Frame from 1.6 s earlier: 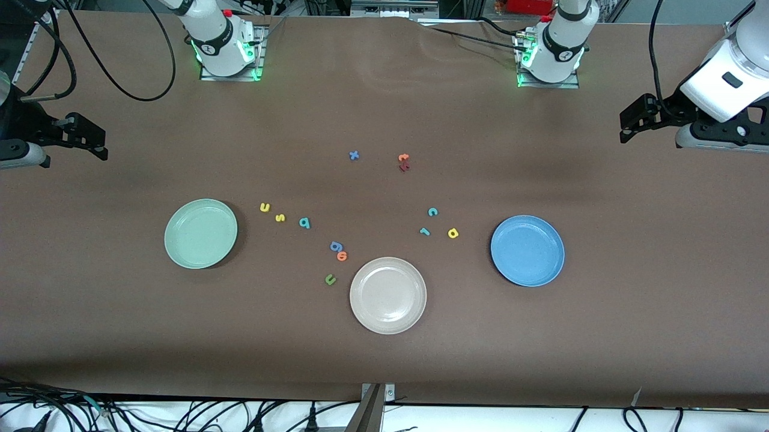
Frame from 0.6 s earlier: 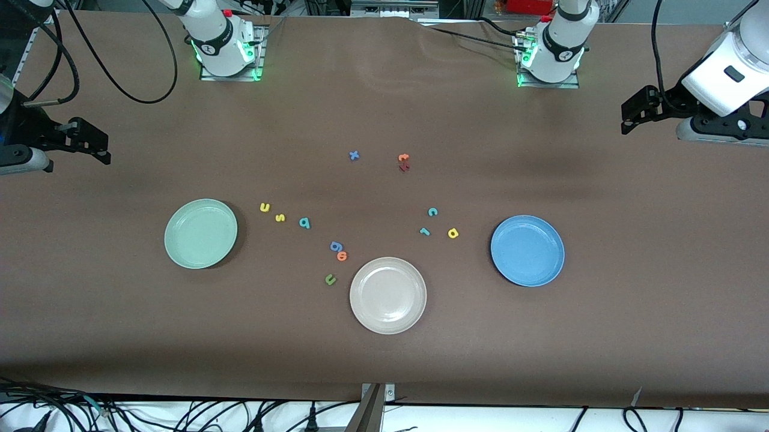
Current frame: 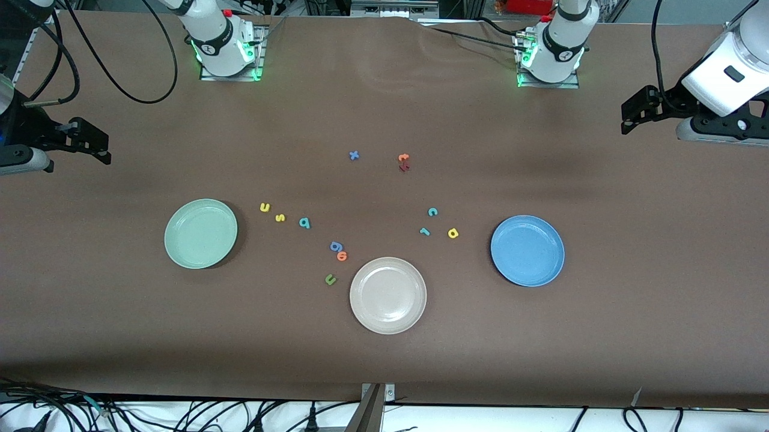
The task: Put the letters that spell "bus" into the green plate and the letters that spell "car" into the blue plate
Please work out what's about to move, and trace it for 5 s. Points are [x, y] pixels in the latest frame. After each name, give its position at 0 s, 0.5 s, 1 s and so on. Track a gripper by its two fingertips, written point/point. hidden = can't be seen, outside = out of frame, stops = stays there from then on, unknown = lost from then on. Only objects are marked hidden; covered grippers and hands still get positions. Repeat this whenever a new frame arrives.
robot's left gripper: [623, 131]/[673, 136] [623, 131]/[673, 136] [623, 131]/[674, 136] [623, 131]/[674, 136] [623, 131]/[674, 136] [623, 131]/[674, 136] [623, 131]/[674, 136] [623, 131]/[674, 136] [623, 131]/[674, 136] [622, 133]/[673, 137] [588, 161]/[633, 168]

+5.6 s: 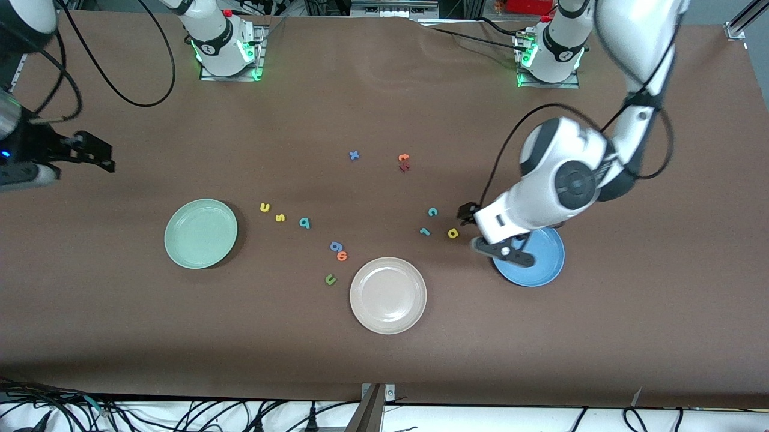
teal letter r: [424, 232] hidden hidden hidden hidden hidden hidden hidden hidden hidden [503, 251]
robot's left gripper: [466, 220]/[500, 232] [420, 226]/[449, 240] [411, 219]/[436, 234] [419, 225]/[433, 233] [418, 227]/[431, 235] [421, 230]/[429, 235] [435, 237]/[444, 242] [502, 241]/[512, 246] [492, 232]/[519, 248] [454, 232]/[481, 250] [438, 224]/[453, 234]
robot's right gripper: [61, 174]/[110, 168] [136, 208]/[178, 202] [202, 203]/[238, 204] [228, 208]/[260, 211] [247, 213]/[277, 218] [253, 208]/[282, 215] [256, 203]/[284, 210] [254, 203]/[282, 210] [248, 204]/[276, 212] [254, 206]/[274, 211] [263, 207]/[271, 209]

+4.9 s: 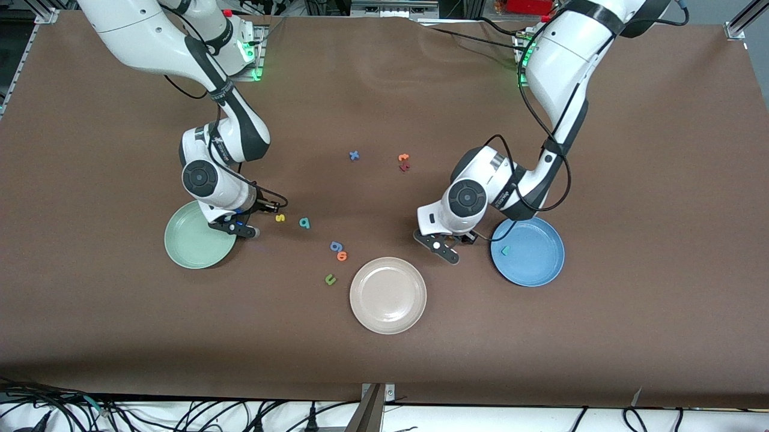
robot's left gripper: [440, 226]/[455, 236] [445, 227]/[460, 238] [446, 226]/[459, 236] [448, 228]/[456, 233] [494, 231]/[502, 237] [501, 228]/[520, 245] [461, 214]/[490, 231] [413, 201]/[444, 203] [421, 208]/[439, 207] stops
robot's right gripper: [263, 207]/[271, 209] [263, 209]/[271, 210] [235, 215]/[244, 216] [191, 226]/[200, 225] [196, 232]/[213, 230] [239, 222]/[270, 225] [267, 219]/[297, 222] [268, 219]/[295, 222] [278, 221]/[287, 222] [238, 227]/[248, 227] [203, 231]/[215, 230]

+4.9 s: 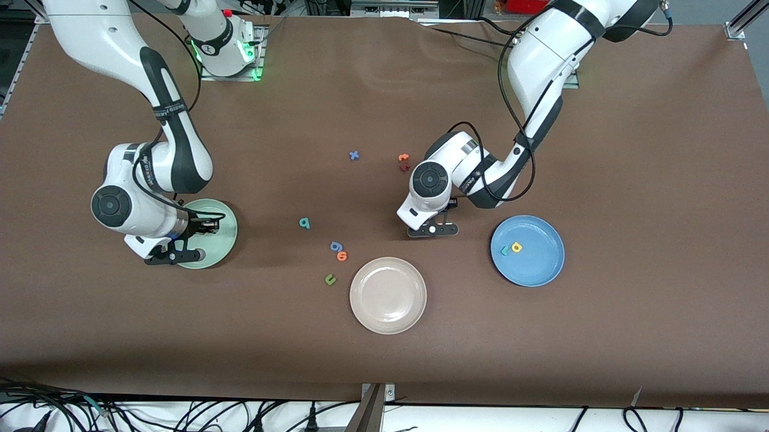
teal letter b: [304, 222] [304, 222] [304, 222] hidden hidden hidden hidden hidden hidden hidden [215, 229]
robot's left gripper: [423, 208]/[436, 207] [427, 210]/[435, 209] [469, 220]/[478, 221] [505, 232]/[519, 234] [492, 229]/[526, 235] [534, 213]/[577, 218] [617, 161]/[668, 165] [612, 153]/[660, 159] [626, 148]/[676, 153] stops
robot's right gripper: [204, 232]/[214, 231] [200, 231]/[223, 229] [254, 223]/[285, 225] [285, 224]/[315, 226] [292, 225]/[314, 226] [301, 226]/[310, 226] [260, 231]/[269, 231] [206, 234]/[215, 232] [203, 231]/[213, 229] [181, 237]/[212, 230] [95, 224]/[139, 214]

